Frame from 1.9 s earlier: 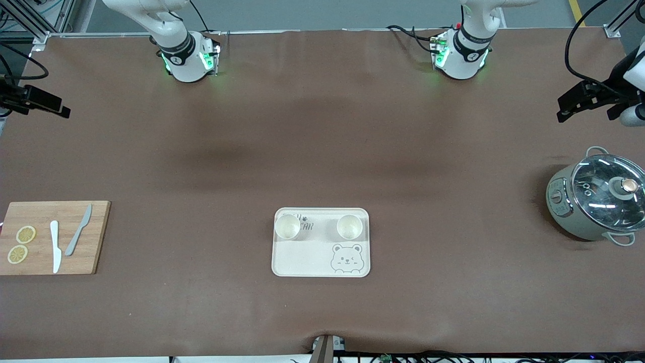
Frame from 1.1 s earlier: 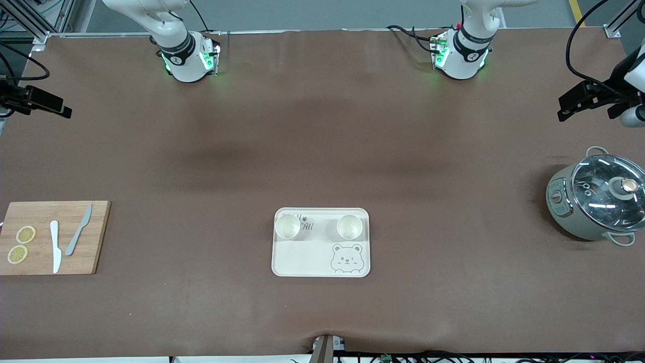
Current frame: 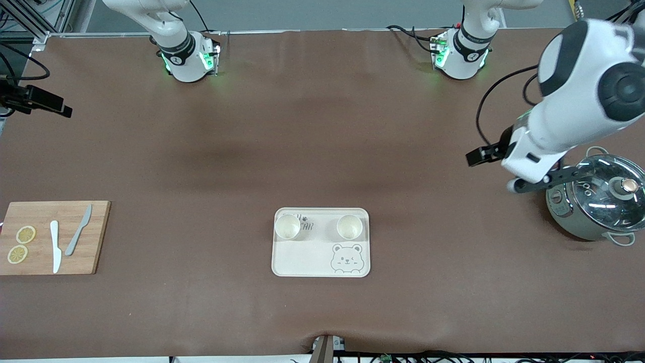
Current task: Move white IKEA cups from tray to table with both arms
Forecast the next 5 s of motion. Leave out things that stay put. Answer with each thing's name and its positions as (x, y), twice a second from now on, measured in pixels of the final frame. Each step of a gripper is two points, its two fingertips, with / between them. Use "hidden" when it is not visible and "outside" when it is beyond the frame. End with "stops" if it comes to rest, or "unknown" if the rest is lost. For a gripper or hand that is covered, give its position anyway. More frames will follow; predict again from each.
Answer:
white cup: (349, 227) (349, 227) (349, 227) (349, 227) (349, 227) (355, 226) (379, 222) (402, 214) (423, 195) (442, 178) (454, 181)
robot's left gripper: (473, 162)/(508, 154) (420, 188)/(451, 177) (387, 214)/(414, 203) (363, 222)/(385, 214) (354, 226)/(371, 219) (357, 226)/(359, 225) (367, 228)/(368, 227) (418, 213)/(419, 212) (452, 188)/(453, 188) (449, 176)/(450, 175) (458, 178)/(459, 178)
robot's right gripper: (33, 110)/(70, 113) (32, 110)/(68, 113) (33, 112)/(69, 115) (62, 129)/(96, 132) (65, 142)/(97, 146) (93, 166)/(122, 175) (150, 179)/(174, 191) (208, 187)/(227, 203) (252, 199)/(265, 217) (273, 203)/(285, 221) (284, 214)/(289, 222)

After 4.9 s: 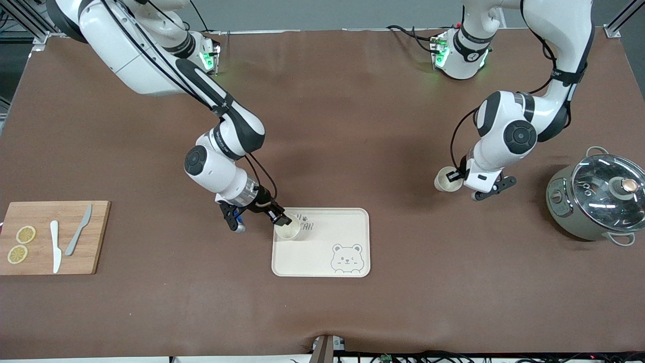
white cup: (288, 227) (289, 232) (247, 219) (183, 201) (141, 193) (148, 188) (152, 186) stops
white cup: (448, 179) (472, 187) (476, 199) (477, 204) stops
robot's left gripper: (455, 178)/(456, 177) (479, 185)/(480, 184) (482, 197)/(483, 196) (481, 206)/(490, 202) (486, 212)/(511, 202) (508, 197)/(537, 186) (531, 185)/(563, 173) (555, 167)/(593, 158) (576, 152)/(615, 144) (579, 141)/(620, 133) (576, 140)/(620, 135)
robot's right gripper: (282, 212)/(290, 223) (284, 221)/(284, 221) (242, 209)/(242, 209) (168, 194)/(169, 194) (127, 189)/(127, 189) (135, 185)/(135, 185) (139, 181)/(141, 182) (117, 173)/(137, 176) (92, 186)/(118, 188) (45, 192)/(77, 193) (28, 141)/(66, 137)

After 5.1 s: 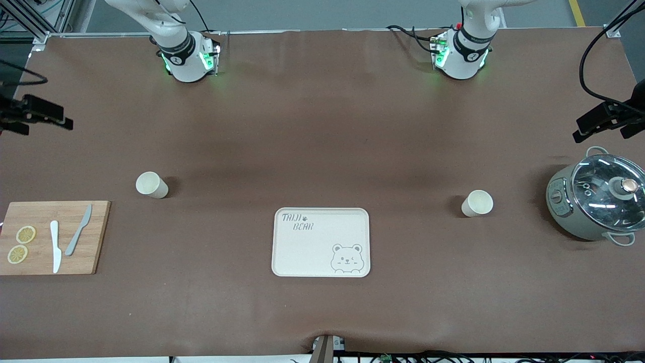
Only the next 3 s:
robot's left gripper: (576, 139)/(620, 135) (553, 128)/(597, 127) (553, 122)/(597, 121) (559, 110)/(603, 109) (558, 115)/(602, 113) (560, 115)/(604, 113) (563, 115)/(608, 112)
robot's right gripper: (30, 131)/(71, 126) (58, 104)/(102, 102) (45, 104)/(86, 108) (35, 106)/(75, 111) stops

